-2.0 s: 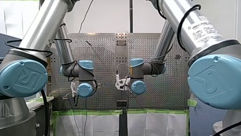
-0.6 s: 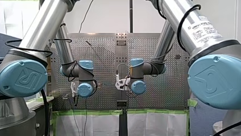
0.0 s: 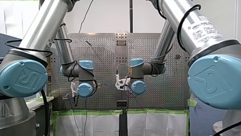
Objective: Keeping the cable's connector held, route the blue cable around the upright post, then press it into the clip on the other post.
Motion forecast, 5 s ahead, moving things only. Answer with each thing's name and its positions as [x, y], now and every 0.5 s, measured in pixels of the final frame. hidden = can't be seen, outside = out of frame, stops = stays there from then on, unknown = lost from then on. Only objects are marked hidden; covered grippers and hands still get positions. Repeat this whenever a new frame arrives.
blue cable: [86, 108] [86, 108] [86, 108] [86, 108] [85, 109] [85, 110] [84, 110] [84, 106] [82, 99] [81, 92] [85, 89]
robot's left gripper: [95, 83] [95, 83] [95, 83] [94, 85] [94, 86] [94, 86] [93, 86] [91, 83] [86, 77] [87, 63] [85, 50]
robot's right gripper: [129, 80] [129, 80] [129, 80] [129, 80] [129, 80] [134, 92] [134, 92] [129, 80] [125, 63] [124, 53] [120, 47]

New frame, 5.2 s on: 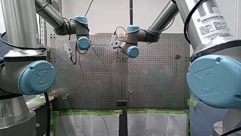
blue cable: [87, 89] [78, 82] [68, 75] [71, 75] [71, 73] [71, 73] [74, 75] [77, 79] [96, 89] [94, 90] [92, 91]
robot's left gripper: [84, 43] [84, 33] [80, 28] [77, 32] [75, 37] [81, 43] [85, 50] [86, 51] [86, 51] [87, 55] [87, 56]
robot's right gripper: [119, 44] [118, 34] [117, 29] [115, 29] [115, 33] [115, 38] [115, 46] [114, 57] [114, 63] [115, 74] [116, 85]

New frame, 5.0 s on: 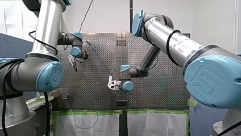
blue cable: [92, 91] [96, 92] [94, 89] [94, 87] [94, 85] [95, 83] [94, 82] [93, 80] [92, 78] stops
robot's left gripper: [87, 56] [87, 56] [86, 56] [86, 56] [86, 56] [86, 56] [85, 56] [84, 56] [84, 56] [82, 58] [83, 59]
robot's right gripper: [116, 85] [118, 98] [122, 111] [127, 117] [132, 118] [138, 124] [140, 115] [144, 107] [147, 97] [148, 101] [148, 101]

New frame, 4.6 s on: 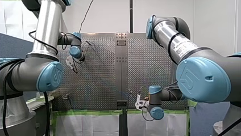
robot's left gripper: [83, 58] [84, 59] [83, 61] [82, 58] [79, 59] [79, 57] [81, 55] [81, 52] [81, 48] [83, 45] [84, 36]

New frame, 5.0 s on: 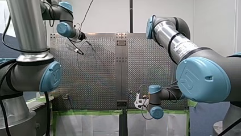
robot's left gripper: [84, 36] [86, 32] [83, 26] [86, 34] [86, 38] [86, 36] [84, 37] [81, 37] [82, 36] [89, 36] [98, 38]

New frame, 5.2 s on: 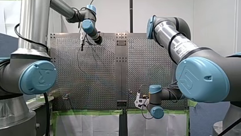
robot's left gripper: [101, 41] [103, 48] [99, 54] [99, 55] [97, 62] [97, 64] [97, 72] [98, 77] [102, 82] [106, 88] [110, 90]

